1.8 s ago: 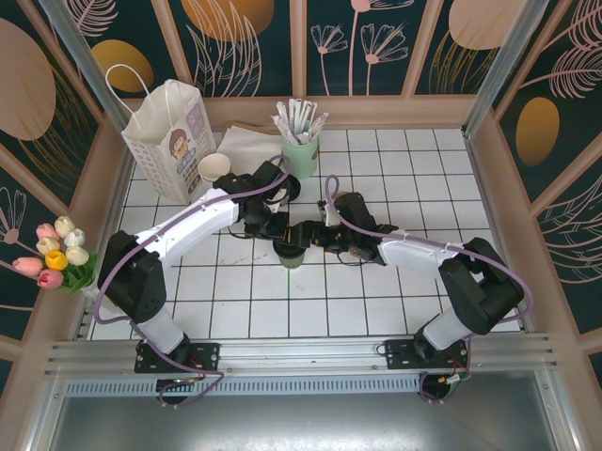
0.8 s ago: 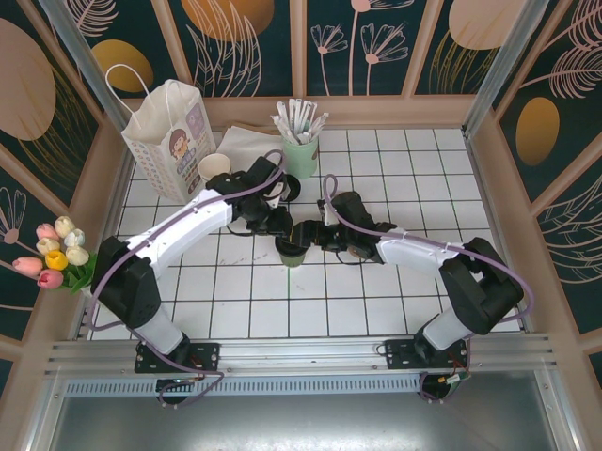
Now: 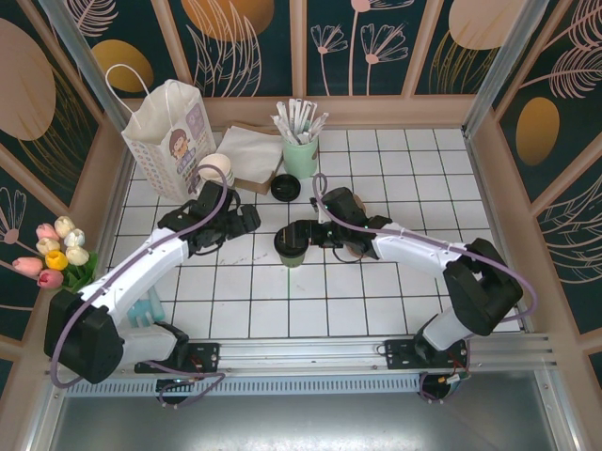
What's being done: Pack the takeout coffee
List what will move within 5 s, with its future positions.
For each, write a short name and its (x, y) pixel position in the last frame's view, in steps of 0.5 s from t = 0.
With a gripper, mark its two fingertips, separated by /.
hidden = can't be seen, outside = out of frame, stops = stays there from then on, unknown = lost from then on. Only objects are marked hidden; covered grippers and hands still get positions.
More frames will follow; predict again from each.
robot's left gripper: (220, 231)/(251, 219) (232, 247)/(259, 231) (237, 249)/(263, 232) (237, 250)/(264, 234) (238, 247)/(265, 230) (239, 248)/(265, 231) (239, 249)/(265, 232) (244, 255)/(270, 239) stops
robot's right gripper: (288, 236)/(314, 236) (280, 234)/(309, 229) (275, 237)/(305, 230) (277, 234)/(307, 228) (279, 239)/(309, 232) (278, 240)/(308, 232) (282, 243)/(312, 236) (283, 244)/(307, 238) (283, 245)/(307, 238) (282, 246)/(307, 238) (282, 252)/(312, 244)

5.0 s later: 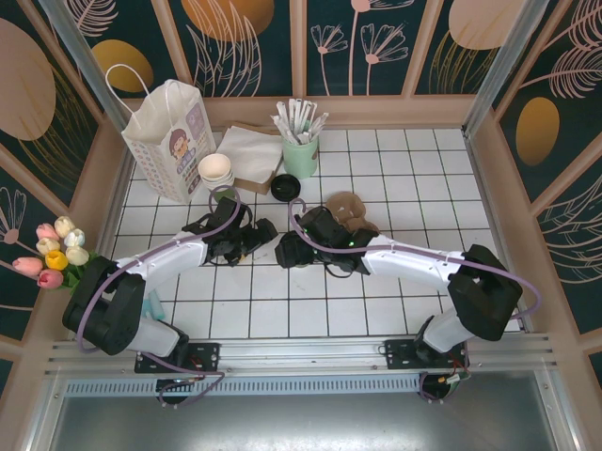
green coffee cup with black lid: (298, 247) (302, 244) (301, 244) (301, 244) (301, 244) (302, 244) (302, 243) (313, 225) (326, 197) (335, 166) (334, 154)
robot's left gripper: (247, 253)/(272, 236) (250, 248)/(275, 230) (251, 247)/(276, 229) (255, 249)/(280, 232) (257, 250)/(282, 233) (257, 250)/(282, 233) (257, 248)/(282, 231) (243, 237)/(269, 220) (222, 234)/(247, 213) (215, 230)/(238, 208) (214, 233)/(237, 209)
robot's right gripper: (282, 253)/(312, 244) (292, 242)/(321, 237) (293, 242)/(322, 233) (293, 251)/(319, 234) (292, 256)/(317, 238) (288, 249)/(313, 231) (290, 246)/(311, 232) (296, 236)/(318, 224) (318, 190)/(342, 188) (327, 156)/(349, 159) (326, 143)/(347, 149)

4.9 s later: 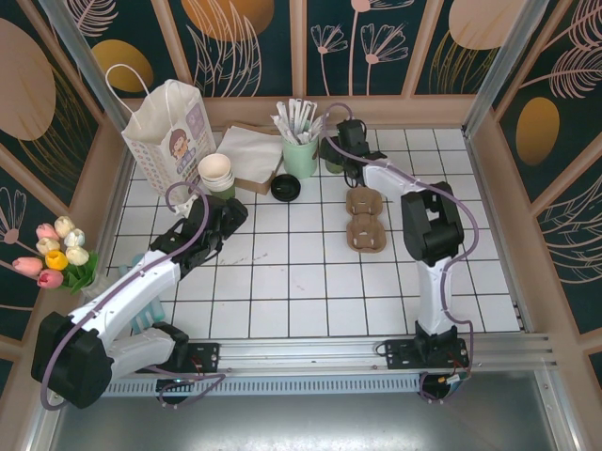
robot's left gripper: (214, 233)/(237, 209) (214, 233)/(236, 210) (215, 232)/(238, 209) (216, 232)/(238, 209) (216, 232)/(238, 209) (216, 232)/(238, 209) (197, 203)/(218, 176) (135, 161)/(153, 128) (136, 152)/(149, 118) (146, 155)/(153, 135) (143, 148)/(144, 147)
robot's right gripper: (328, 146)/(349, 151) (324, 140)/(347, 146) (326, 137)/(349, 145) (324, 137)/(351, 145) (324, 137)/(352, 145) (329, 134)/(357, 142) (354, 139)/(385, 148) (394, 158)/(426, 171) (399, 164)/(431, 177) (404, 167)/(435, 182) (407, 168)/(439, 184)

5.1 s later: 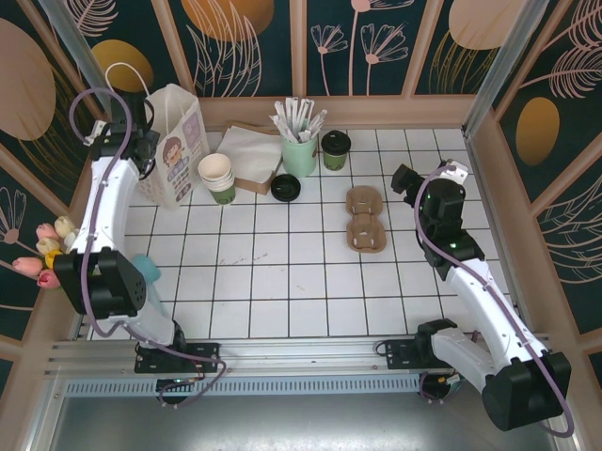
white printed paper bag: (167, 145) (154, 173) (161, 202) (203, 203) (244, 205) (260, 201) stops
robot's left gripper: (140, 151)/(140, 150) (118, 169)/(118, 169) (118, 188)/(118, 187) (165, 198)/(165, 198) (209, 207)/(209, 207) (230, 213)/(249, 199) (215, 205)/(242, 187) (213, 206)/(237, 186) (216, 202)/(241, 184) (216, 208)/(241, 187) (217, 209)/(239, 193)
robot's right gripper: (407, 168)/(439, 184) (401, 170)/(433, 185) (392, 163)/(423, 177) (382, 176)/(413, 187) (376, 182)/(406, 194) (374, 190)/(397, 212) (359, 202)/(367, 233) (357, 208)/(361, 235) (361, 219)/(363, 235) (359, 222)/(371, 233) (354, 223)/(375, 233)

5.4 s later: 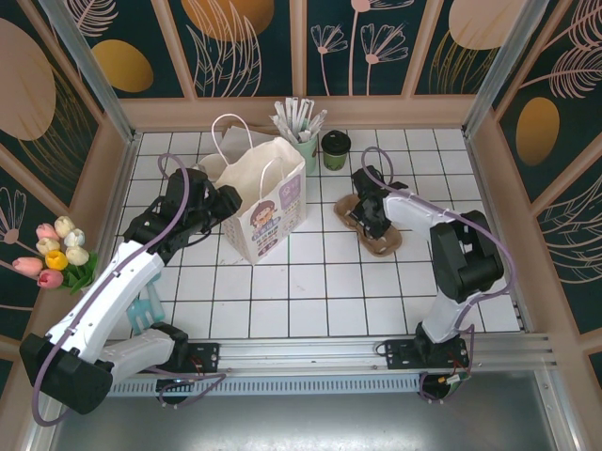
white printed paper bag: (262, 197) (262, 198) (262, 198) (262, 198) (262, 198) (262, 198) (262, 198) (262, 198) (262, 198) (268, 201) (281, 210)
brown cardboard cup carrier: (368, 225) (366, 234) (348, 247) (344, 250) (344, 250) (347, 249) (364, 223) (372, 210) (374, 195) (366, 160) (337, 144)
robot's left gripper: (222, 206)/(235, 197) (215, 198)/(224, 194) (202, 199)/(216, 191) (199, 203)/(224, 188) (188, 201)/(216, 182) (190, 200)/(218, 181) (189, 160)/(221, 149) (217, 151)/(246, 153) (226, 155)/(244, 161) (241, 163)/(244, 165) (262, 172)/(263, 173)
robot's right gripper: (361, 219)/(374, 230) (365, 232)/(375, 235) (337, 250)/(354, 248) (336, 247)/(355, 248) (335, 250)/(355, 250) (340, 250)/(352, 250) (356, 222)/(366, 222) (368, 208)/(379, 209) (368, 205)/(378, 207) (367, 155)/(378, 158) (342, 126)/(350, 129)

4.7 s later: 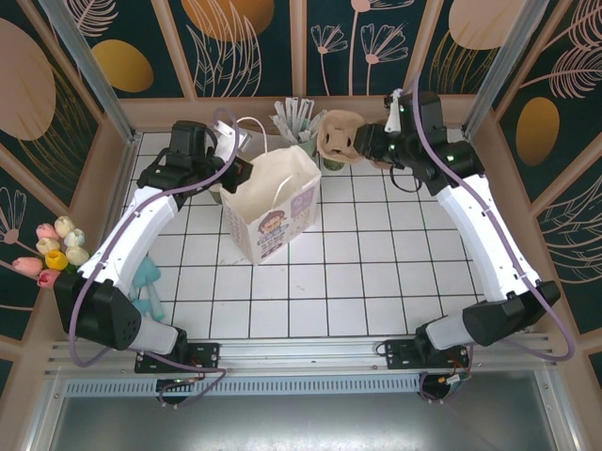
white printed paper bag: (271, 202) (288, 215) (294, 218) (294, 215) (295, 211) (299, 211) (302, 210) (304, 210) (303, 210) (301, 213) (299, 216)
brown cardboard cup carrier: (360, 142) (321, 146) (305, 162) (305, 187) (305, 199) (297, 205) (298, 211) (300, 216) stops
robot's left gripper: (251, 166)/(252, 167) (270, 176)/(271, 177) (274, 177)/(275, 178) (276, 176)/(276, 177) (277, 172)/(278, 172) (284, 168)/(284, 169) (286, 164)/(287, 165) (278, 165)/(289, 175) (267, 192)/(281, 223) (305, 214)/(307, 231) (314, 237)/(314, 249)
robot's right gripper: (359, 139)/(369, 141) (324, 133)/(331, 135) (300, 169)/(306, 173) (304, 185)/(312, 189) (306, 200)/(315, 201) (300, 206)/(310, 206) (302, 217)/(311, 215) (301, 223)/(310, 221) (301, 222)/(309, 221) (299, 219)/(308, 219) (295, 218)/(304, 220)

